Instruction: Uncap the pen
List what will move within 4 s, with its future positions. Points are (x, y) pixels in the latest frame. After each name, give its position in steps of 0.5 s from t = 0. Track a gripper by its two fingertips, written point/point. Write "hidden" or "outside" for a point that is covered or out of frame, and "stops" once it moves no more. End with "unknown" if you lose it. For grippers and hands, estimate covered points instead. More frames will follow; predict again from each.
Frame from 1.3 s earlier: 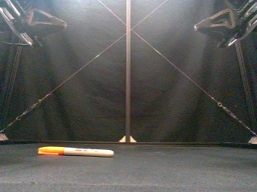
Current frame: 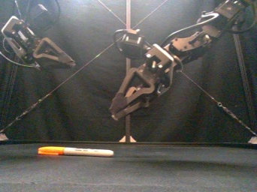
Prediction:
pen with orange cap: (76, 152) (77, 144) (78, 136) (83, 111) (92, 87) (92, 74) (92, 70) stops
robot's left gripper: (67, 61)/(62, 55) (67, 67)/(58, 56) (67, 67)/(59, 57) (68, 66)/(61, 55) (71, 65)/(66, 52) (72, 70)/(67, 54) (73, 75)/(71, 60) (74, 72)/(72, 58) (74, 67)/(73, 60)
robot's right gripper: (117, 90)/(117, 101) (93, 117)/(98, 123) (94, 133)/(96, 135) (107, 99)/(107, 102) (111, 78)/(111, 81) (110, 68)/(111, 71) (109, 62)/(109, 65) (109, 63)/(110, 66) (111, 64)/(111, 67)

